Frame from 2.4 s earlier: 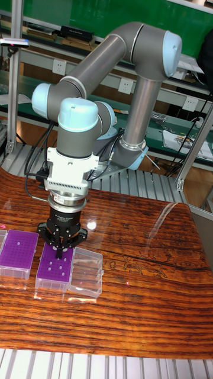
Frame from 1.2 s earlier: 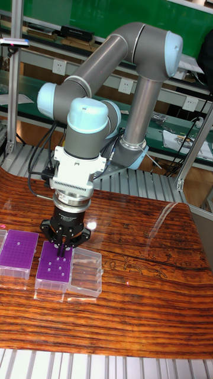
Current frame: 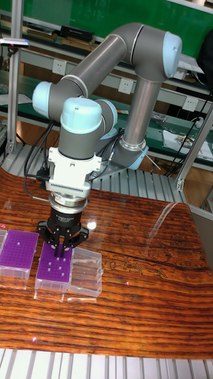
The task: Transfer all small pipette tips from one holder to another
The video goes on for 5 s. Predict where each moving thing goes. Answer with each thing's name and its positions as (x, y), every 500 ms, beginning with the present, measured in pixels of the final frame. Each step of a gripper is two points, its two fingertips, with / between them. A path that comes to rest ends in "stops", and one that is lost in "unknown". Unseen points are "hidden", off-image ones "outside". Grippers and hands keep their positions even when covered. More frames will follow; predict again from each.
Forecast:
small clear pipette tip: (58, 260) (58, 260) (58, 260) (58, 260) (57, 260) (57, 260) (56, 259) (55, 258) (56, 255) (53, 253) (44, 251)
black two-finger gripper: (56, 256)/(62, 256) (55, 257)/(62, 258) (55, 258)/(61, 259) (54, 259)/(61, 260) (55, 259)/(59, 260) (55, 258)/(59, 259) (54, 256)/(58, 257) (54, 255)/(58, 256) (55, 252)/(58, 253) (52, 249)/(55, 250) (43, 247)/(46, 248)

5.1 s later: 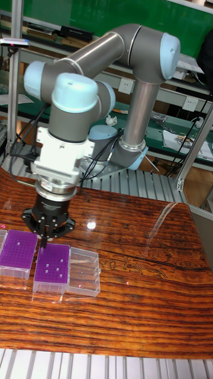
small clear pipette tip: (43, 250) (33, 249) (24, 247) (16, 246) (17, 247) (17, 248) stops
black two-finger gripper: (41, 247)/(45, 247) (32, 245)/(35, 246) (22, 244)/(26, 245) (15, 243)/(19, 244) (15, 244)/(19, 244) (15, 244)/(19, 245) (15, 244)/(19, 245) (15, 244)/(18, 245) (14, 245)/(18, 245) (15, 246)/(19, 246) (16, 247)/(20, 247)

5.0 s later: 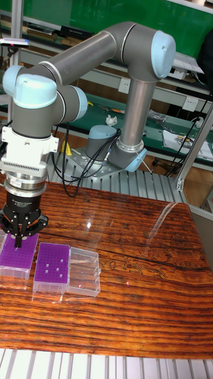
black two-finger gripper: (16, 247)/(20, 247) (15, 245)/(19, 246) (15, 244)/(19, 244) (15, 244)/(19, 245) (16, 244)/(19, 245) (16, 244)/(19, 245) (16, 244)/(20, 245) (16, 244)/(20, 244) (15, 242)/(22, 243) (14, 241)/(22, 242) (14, 241)/(21, 242)

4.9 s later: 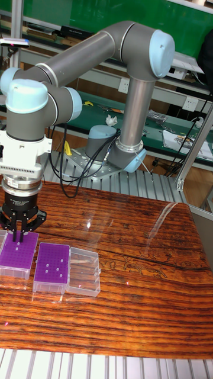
black two-finger gripper: (14, 241)/(21, 242) (12, 240)/(19, 241) (9, 239)/(17, 240) (14, 241)/(21, 243) (18, 243)/(26, 245) (26, 246)/(35, 248) (36, 250)/(46, 251) (43, 254)/(53, 256) (48, 255)/(58, 257) (53, 256)/(62, 257) (54, 257)/(64, 258)

